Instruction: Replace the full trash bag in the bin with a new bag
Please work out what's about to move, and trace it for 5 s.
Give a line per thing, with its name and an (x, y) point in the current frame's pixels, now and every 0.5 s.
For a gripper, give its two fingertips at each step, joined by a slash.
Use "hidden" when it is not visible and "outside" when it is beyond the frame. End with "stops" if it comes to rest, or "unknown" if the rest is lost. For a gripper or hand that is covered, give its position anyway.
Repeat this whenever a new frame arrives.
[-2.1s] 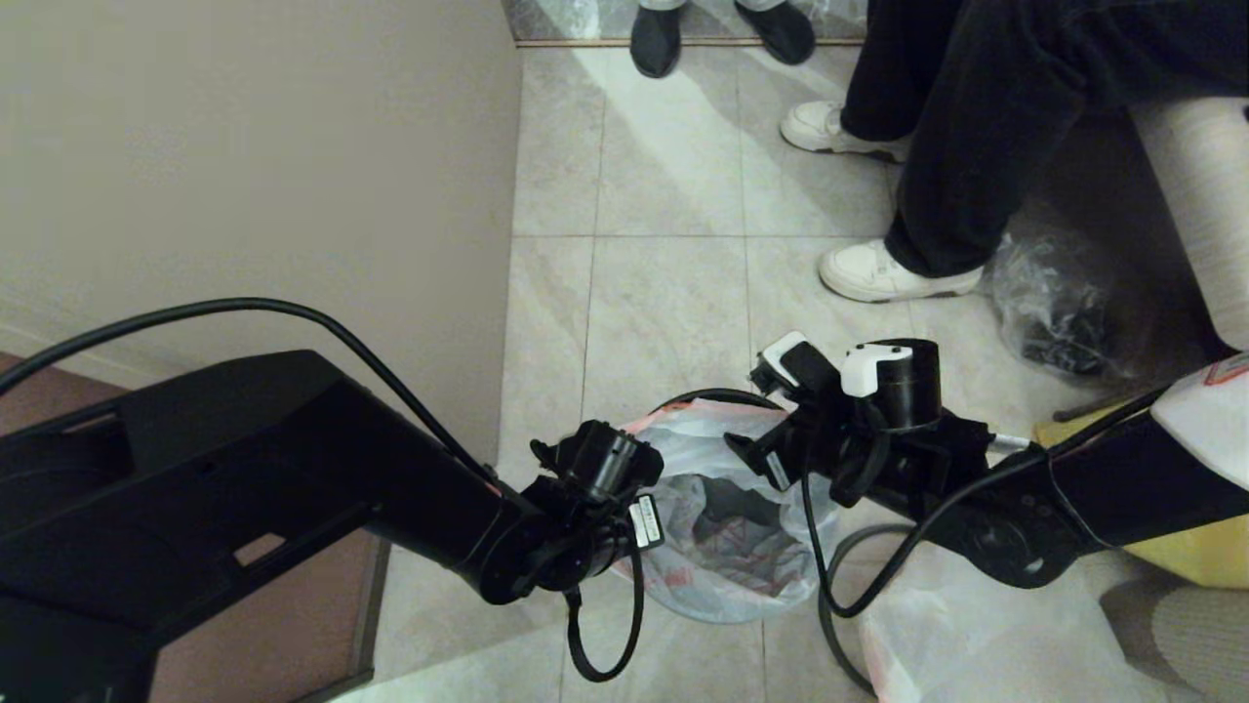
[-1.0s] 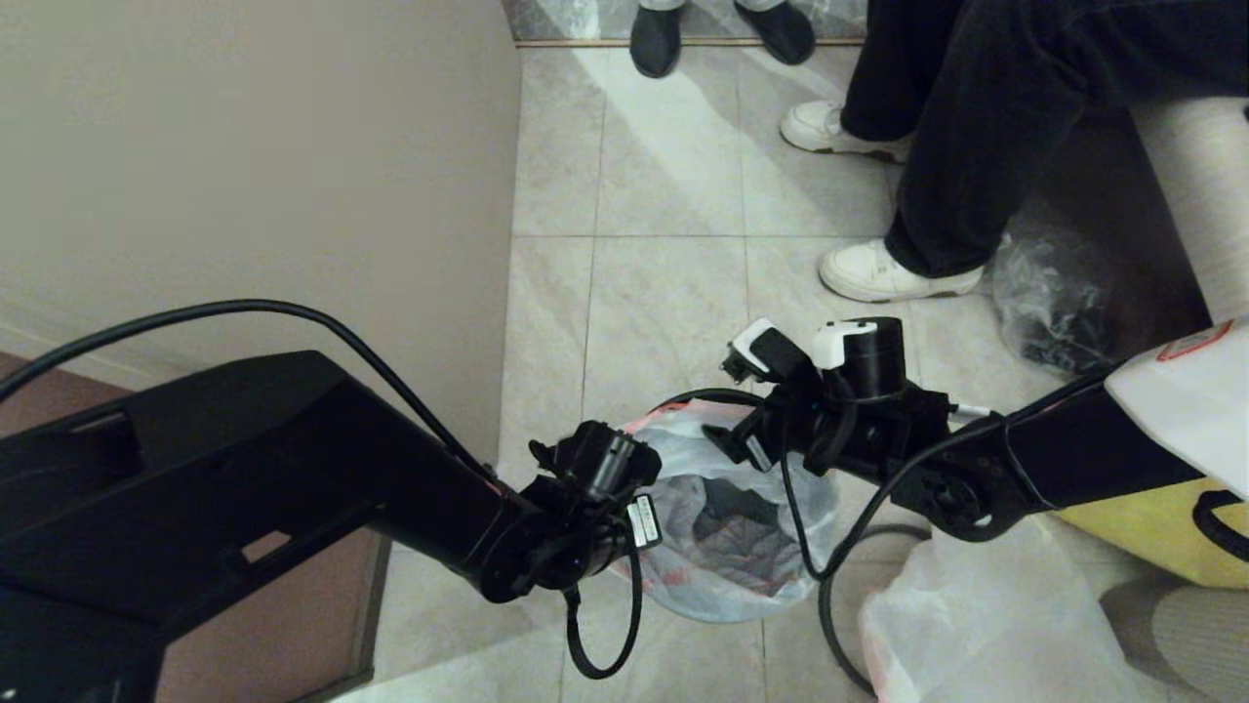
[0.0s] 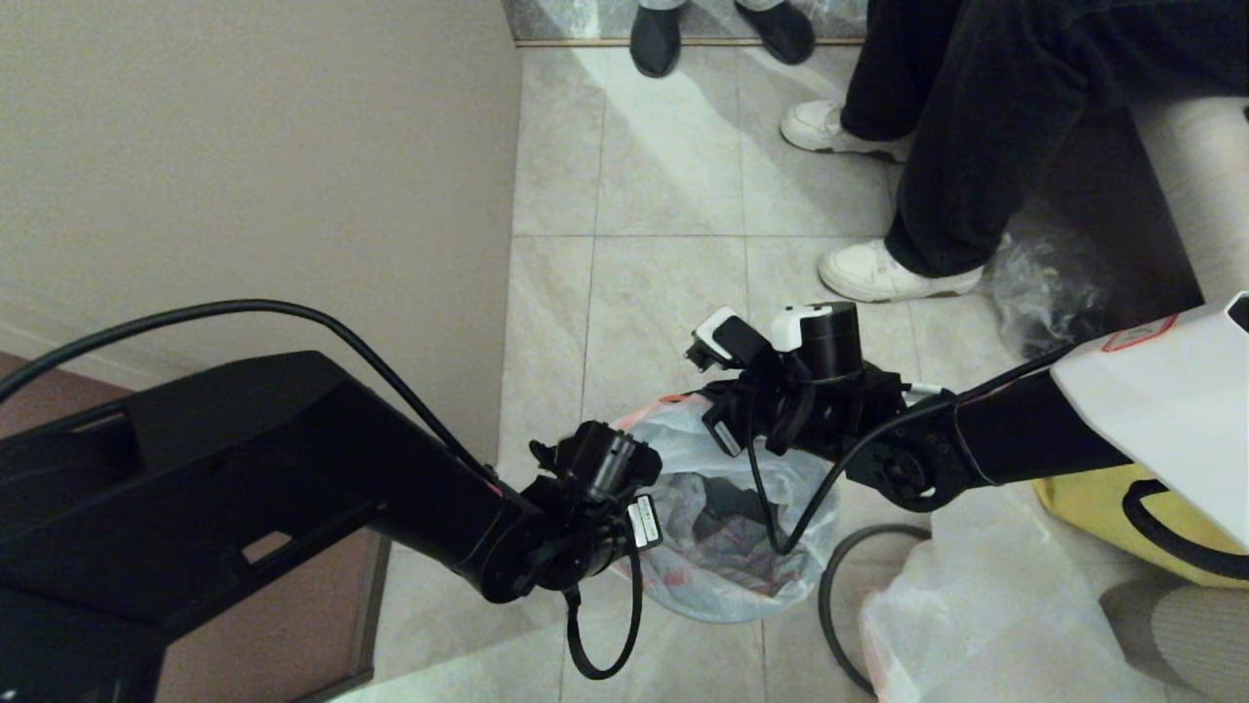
robot's right gripper: (710, 385)/(711, 384) (705, 393)/(713, 385) (673, 426)/(713, 385) (675, 415)/(703, 387) (688, 401)/(689, 400) (706, 362)/(707, 361) (720, 346)/(721, 345) (732, 356)/(733, 356) (739, 361)/(741, 360) (731, 345)/(732, 344) (754, 342)/(755, 342)

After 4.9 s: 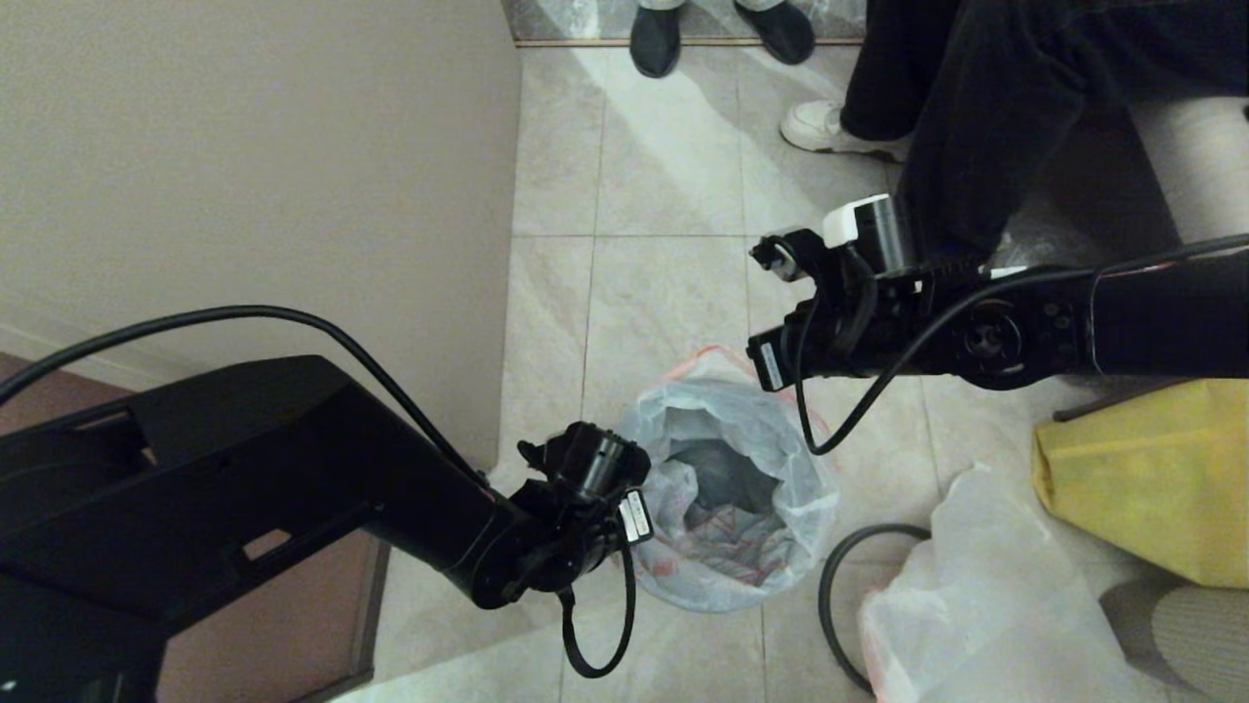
robot's left gripper: (615, 519)/(624, 517) (615, 523)/(624, 520) (584, 501)/(636, 484) (571, 459)/(625, 445) (674, 422)/(676, 421) (706, 494)/(708, 494) (696, 487)/(697, 487) (705, 467)/(706, 467) (724, 433)/(726, 433) (658, 454)/(660, 454) (636, 461)/(638, 461)
robot's right gripper: (753, 347)/(754, 347) (759, 335)/(760, 335) (846, 368)/(848, 368) (943, 435)/(944, 434) (1020, 457)/(1022, 457) (1108, 468)/(1110, 468) (1213, 508)/(1215, 509) (1221, 550)/(1222, 550) (1242, 650)/(1244, 650) (1244, 669)/(1246, 669) (1191, 695)/(1192, 695)

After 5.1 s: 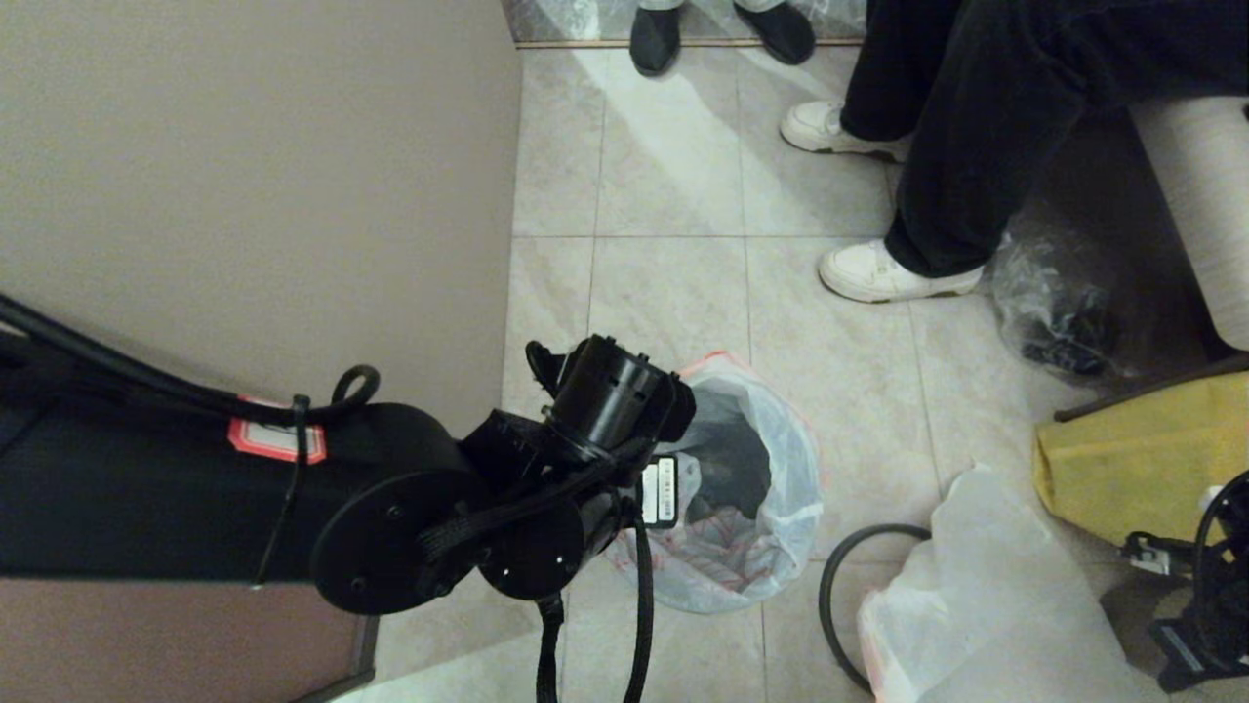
full white trash bag: (991, 611) (991, 611) (991, 611) (991, 611) (991, 611) (993, 611) (1015, 610) (1037, 610) stops
robot's left gripper: (630, 470)/(631, 470) (588, 521)/(590, 521) (561, 510)/(563, 510) (554, 516)/(555, 516) (549, 510)/(550, 510) (526, 493)/(528, 493) (518, 495)/(520, 495) (493, 488)/(495, 488) (500, 491)/(502, 491) (515, 503)/(517, 502) (509, 510)/(511, 509)
robot's right gripper: (1171, 688)/(1173, 688) (993, 579)/(994, 579) (985, 623)/(986, 622) (1008, 606)/(1010, 606) (915, 478)/(915, 478) (898, 563)/(899, 563) (1059, 643)/(1061, 643) (1133, 633)/(1134, 633) (1054, 504)/(1055, 504) (999, 530)/(1000, 530) (928, 550)/(929, 550)

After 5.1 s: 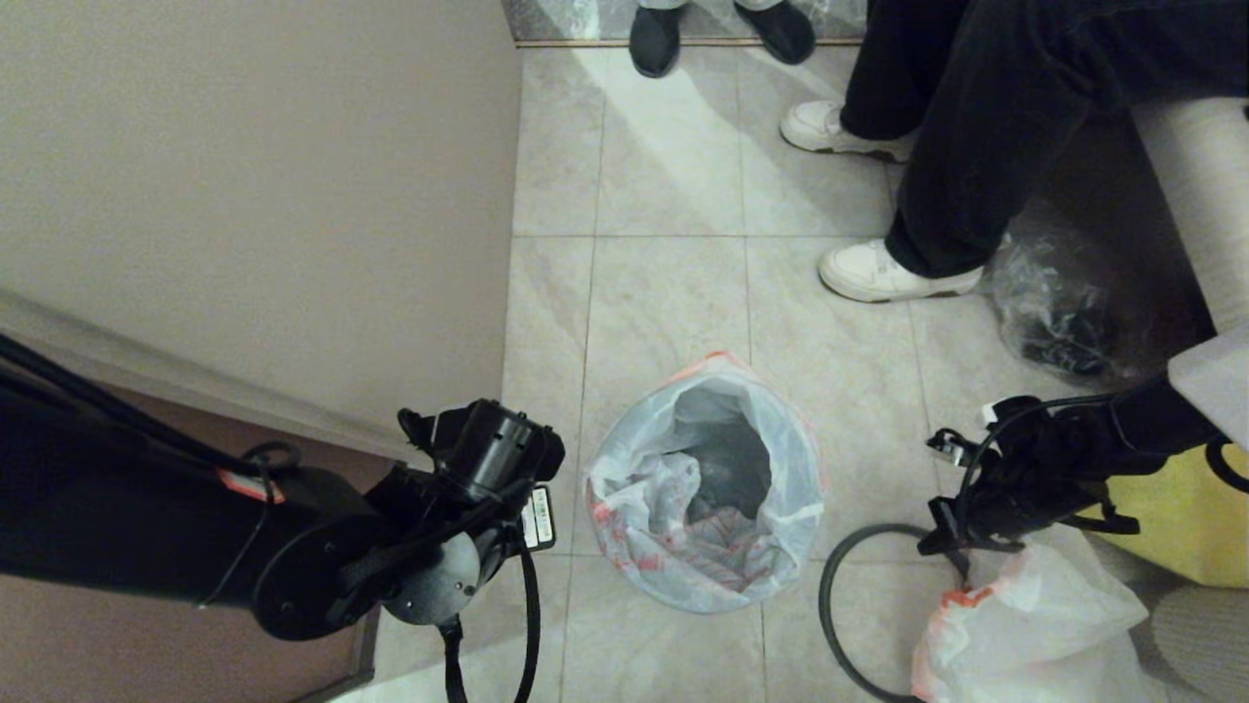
robot's left gripper: (507, 510)/(509, 509) (504, 508)/(505, 508) (499, 509)/(501, 508) (500, 508)/(502, 508) (498, 508)/(500, 507) (497, 507)/(499, 507) (493, 504)/(495, 503) (494, 505)/(496, 504) (488, 506)/(490, 506) stops
robot's right gripper: (926, 552)/(927, 552) (918, 534)/(920, 535) (894, 554)/(929, 565) (866, 537)/(921, 563) (856, 511)/(914, 550) (849, 512)/(909, 552) (851, 502)/(911, 536) (884, 521)/(948, 550) (860, 546)/(923, 568) (861, 540)/(893, 550) (880, 532)/(881, 532)

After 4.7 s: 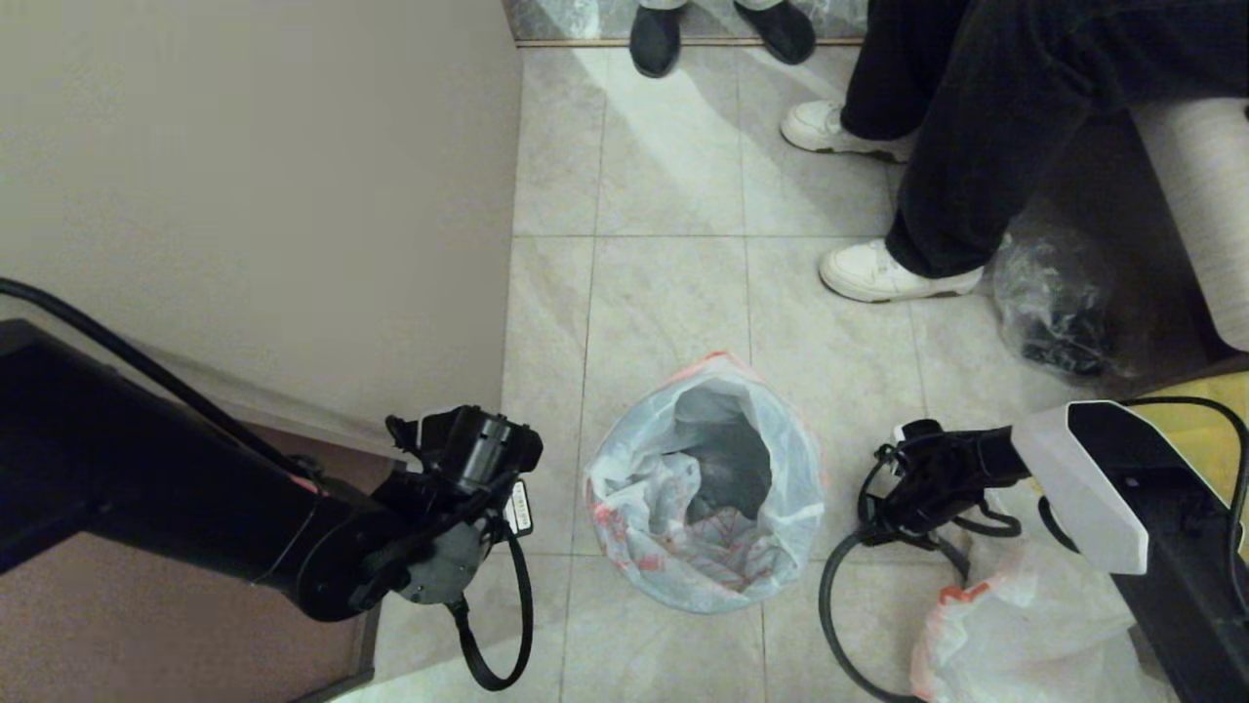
gray bin rim ring: (900, 613) (898, 607) (898, 599) (898, 598) (899, 600) (900, 603) (937, 553) (948, 517) (981, 495) (956, 499) (908, 512)
full white trash bag: (1030, 611) (1026, 609) (1025, 607) (1024, 607) (1022, 609) (1019, 611) (1015, 594) (1064, 575) (1101, 572) (1071, 579) (1020, 589)
robot's left gripper: (482, 504)/(484, 503) (486, 505)/(487, 505) (492, 507)/(494, 507) (490, 509)/(492, 508) (489, 509)/(491, 509) (486, 509)/(487, 509) (488, 508)/(489, 508) (487, 481)/(489, 480) (517, 429)/(519, 429) (492, 360)/(493, 360) (443, 338)/(445, 338)
robot's right gripper: (873, 539)/(878, 540) (883, 529)/(884, 529) (889, 511)/(898, 514) (861, 501)/(901, 517) (844, 513)/(896, 527) (852, 522)/(881, 527) (868, 522)/(874, 523) (894, 474)/(899, 476) (920, 428)/(927, 430) (866, 430)/(874, 430) (799, 489)/(808, 487)

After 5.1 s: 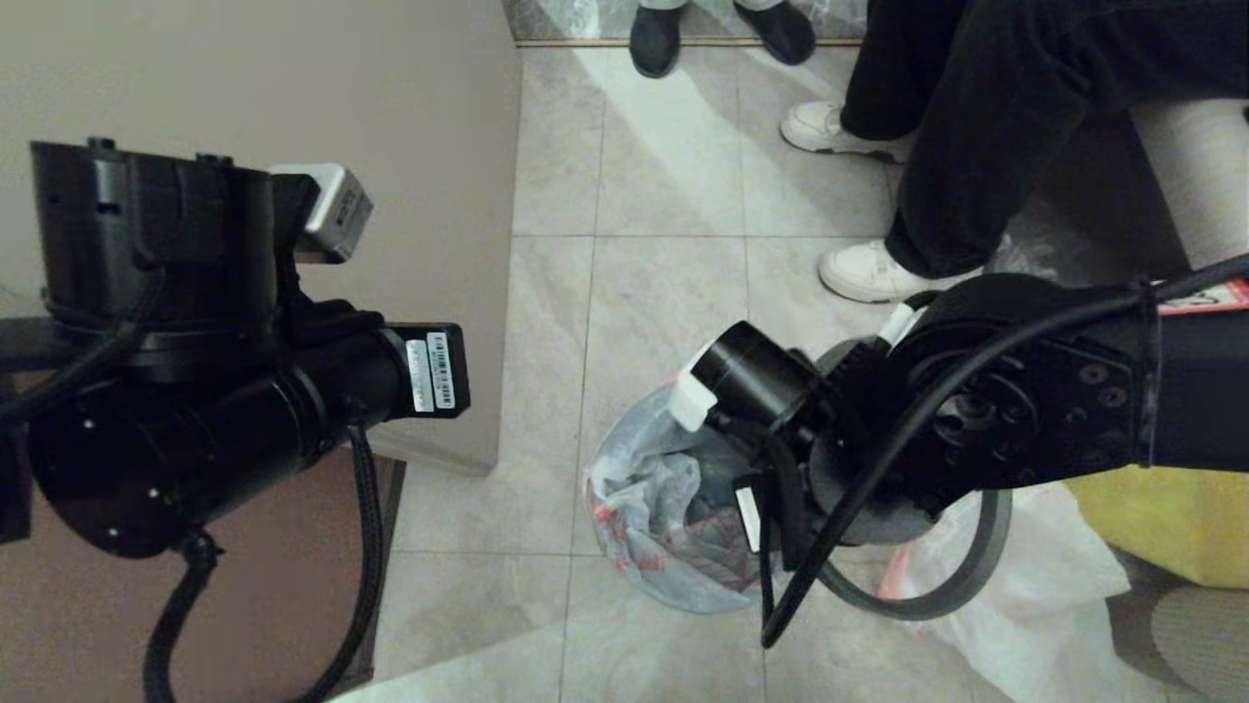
round gray trash bin: (710, 492) (710, 492) (710, 492) (710, 492) (710, 492) (711, 490) (713, 487) (714, 484) (715, 478) (719, 469) (722, 467)
gray bin rim ring: (902, 514) (835, 500) (768, 486) (735, 483) (725, 489) (720, 488) (717, 485) (714, 483) (715, 475) (719, 466) (722, 465)
robot's left gripper: (441, 336)/(443, 336) (389, 312)/(391, 312) (348, 289)/(351, 289) (326, 275)/(328, 275) (325, 274)/(327, 274) (411, 318)/(414, 318) (463, 330)/(465, 330) (473, 340)/(476, 340) stops
robot's right gripper: (792, 498)/(801, 495) (726, 525)/(734, 521) (678, 552)/(685, 547) (671, 571)/(676, 565) (674, 583)/(677, 577) (670, 599)/(673, 593) (671, 604)/(674, 597) (666, 580)/(669, 575) (664, 571)/(666, 565) (672, 558)/(675, 552) (661, 578)/(685, 528)

